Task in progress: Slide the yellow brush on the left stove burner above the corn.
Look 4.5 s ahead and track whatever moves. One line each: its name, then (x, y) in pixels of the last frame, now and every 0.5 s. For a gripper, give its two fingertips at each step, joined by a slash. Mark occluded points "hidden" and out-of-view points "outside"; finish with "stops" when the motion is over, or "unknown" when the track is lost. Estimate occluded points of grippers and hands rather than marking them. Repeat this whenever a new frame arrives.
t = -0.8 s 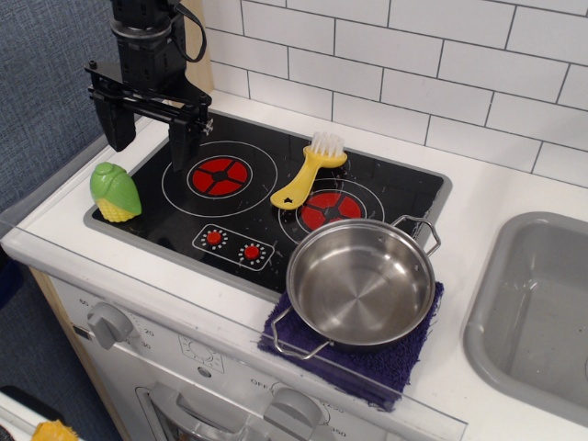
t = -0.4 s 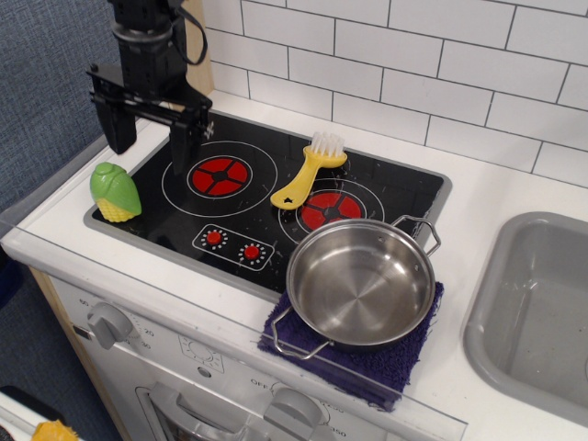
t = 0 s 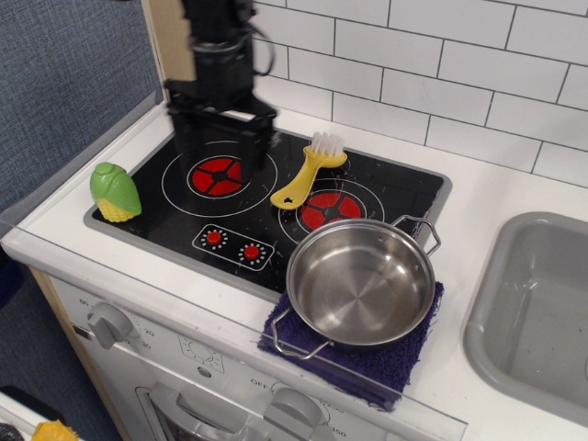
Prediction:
yellow brush: (311, 171) (311, 171) (312, 171) (315, 173) (315, 173) (315, 172) (289, 150) (251, 137) (207, 132) (186, 136)
black gripper: (187, 163)/(252, 181) (222, 172)/(281, 189) (245, 175)/(303, 192) (250, 168)/(313, 187) (276, 174)/(336, 191) (295, 177)/(345, 190) (273, 157)/(308, 167) (235, 146)/(263, 155) (193, 145)/(218, 153) (171, 150)/(199, 158)

